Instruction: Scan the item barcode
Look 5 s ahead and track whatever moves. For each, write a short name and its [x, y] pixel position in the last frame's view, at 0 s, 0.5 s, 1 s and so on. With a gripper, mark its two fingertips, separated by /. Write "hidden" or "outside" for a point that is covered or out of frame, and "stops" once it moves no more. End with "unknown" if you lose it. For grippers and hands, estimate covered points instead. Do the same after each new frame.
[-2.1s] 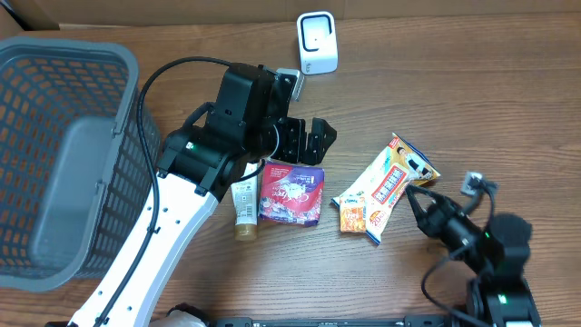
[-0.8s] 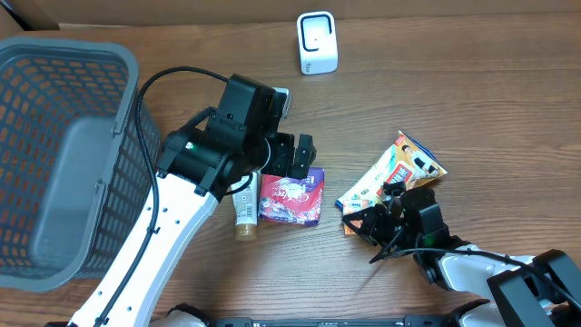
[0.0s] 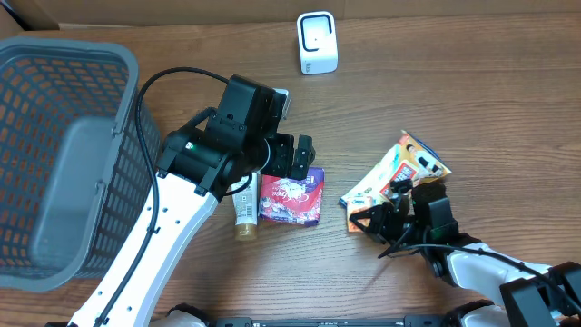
small orange packet: [360, 214] [363, 210] [375, 219] [374, 222] [373, 223] hidden hidden hidden hidden hidden hidden
yellow and white snack bag: [396, 183] [401, 183] [399, 170] [399, 170] [399, 170] [399, 170] [399, 167] stops
robot's left gripper: [262, 148]/[310, 155] [259, 144]/[307, 151] [259, 131]/[308, 138] [254, 111]/[304, 118] [220, 104]/[269, 103] [221, 106]/[271, 107] [221, 111]/[270, 113] [220, 112]/[270, 115] [220, 115]/[269, 118] stops
robot's right gripper: [354, 220]/[354, 220] [345, 208]/[349, 209] [354, 204]/[390, 201] [374, 204]/[419, 216] [366, 214]/[407, 238] [364, 212]/[405, 229] [355, 210]/[395, 223] [360, 214]/[392, 221] [351, 222]/[392, 224] [353, 222]/[395, 234] [362, 224]/[393, 232]

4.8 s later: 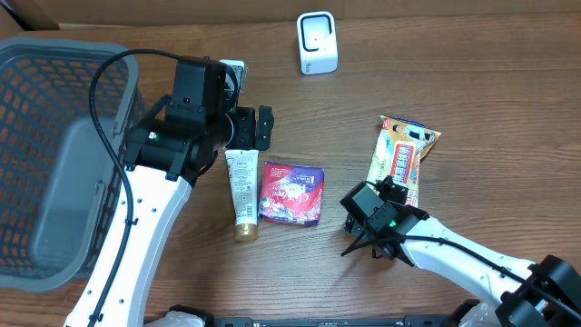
small orange packet: hidden hidden hidden hidden [302, 143] [304, 157] [306, 171] [301, 177] [293, 181] stops
robot's left gripper: [220, 117]/[269, 121] [220, 117]/[269, 121] [217, 94]/[267, 99] [134, 72]/[192, 62] [122, 87]/[179, 76] [124, 94]/[181, 83] [124, 96]/[181, 84] [124, 96]/[181, 84] [126, 109]/[182, 96] [128, 119]/[183, 106] [106, 123]/[159, 102]
robot's right gripper: [360, 223]/[394, 233] [357, 223]/[388, 226] [326, 199]/[356, 192] [317, 175]/[347, 163] [288, 154]/[317, 127] [312, 156]/[330, 125] [306, 173]/[314, 132] [306, 181]/[318, 135] [303, 172]/[329, 158] [291, 161]/[321, 169] [304, 155]/[329, 195]

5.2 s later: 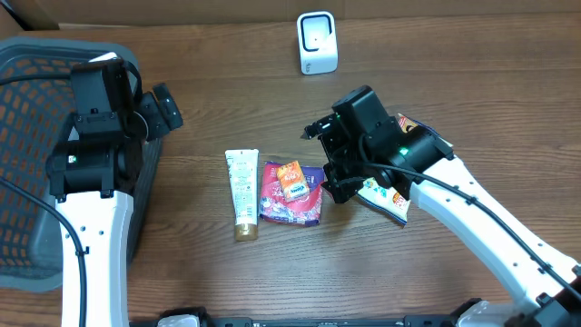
small orange packet: [293, 181] [293, 181] [293, 181] [293, 181] [293, 181] [295, 180] [298, 180] [311, 170] [312, 165] [328, 108] [328, 22]
robot's left gripper: [112, 122]/[164, 101] [115, 122]/[166, 101] [115, 122]/[166, 101] [115, 125]/[167, 104] [116, 126]/[167, 105] [116, 126]/[167, 105] [116, 129]/[167, 108] [118, 138]/[169, 117] stops
robot's right gripper: [307, 141]/[329, 185] [298, 151]/[322, 188] [294, 159]/[318, 195] [289, 166]/[312, 202] [286, 174]/[306, 206] [289, 181]/[305, 204] [287, 179]/[309, 198] [296, 166]/[320, 191] [298, 162]/[317, 186] [306, 107]/[330, 114] [321, 7]/[349, 5]

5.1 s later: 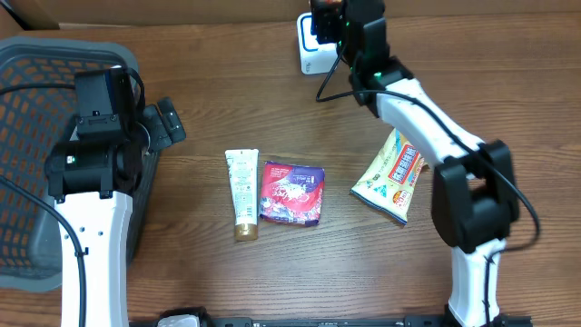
small orange packet: [327, 5] [318, 32] [317, 35] [316, 38] hidden hidden [579, 201] [579, 201] [579, 201] hidden [579, 201]
yellow and white snack bag: [400, 169] [400, 169] [400, 169] [400, 169] [400, 169] [400, 169] [400, 169] [400, 169] [400, 169] [396, 167] [382, 169]
robot's right gripper: [318, 2]/outside [312, 32]/[338, 25] [308, 34]/[333, 27] [308, 34]/[333, 26] [332, 23]/[361, 12] [533, 89]/[570, 96] outside [563, 113]/outside [428, 152]/[453, 170] [383, 160]/[411, 169] [392, 162]/[393, 162]

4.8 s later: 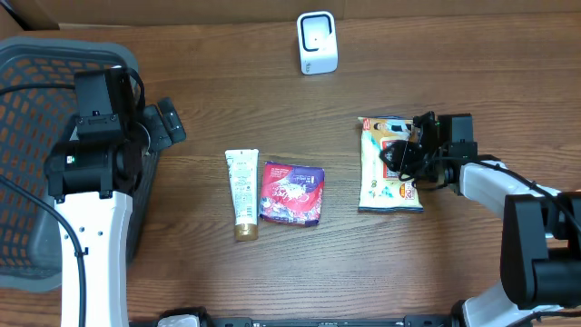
yellow and white snack bag: [389, 164] [372, 175] [368, 191] [360, 202] [340, 223] [343, 214] [347, 206] [348, 204] [348, 204] [349, 204] [334, 219]
robot's right gripper: [384, 158]/[400, 162] [377, 175]/[378, 175] [364, 201]/[364, 202] [363, 197]/[370, 231] [362, 143]/[367, 185] [391, 143]/[420, 177] [380, 224]/[415, 257] [346, 219]/[383, 226] [350, 234]/[386, 234] [356, 231]/[372, 232] [350, 268]/[350, 268]

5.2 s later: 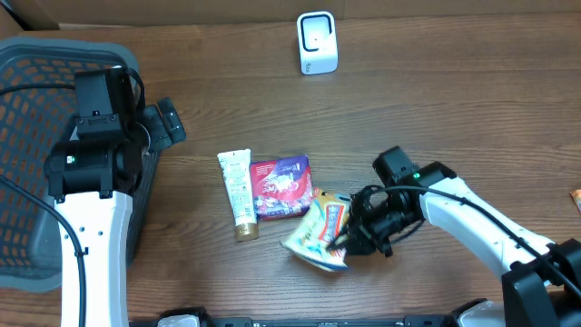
yellow and white snack bag: [323, 230] [349, 209] [375, 188] [354, 170] [345, 168] [345, 168] [345, 168] [345, 168] [352, 179] [369, 180] [388, 180]
robot's right gripper: [331, 255]/[331, 255] [323, 219]/[323, 219] [360, 180]/[360, 181] [388, 134]/[383, 155] [422, 63]/[410, 96] [379, 115]/[407, 136] [401, 172]/[443, 198] [362, 176]/[385, 211] [371, 204]/[371, 204] [449, 159]/[449, 159] [469, 165]/[469, 165]

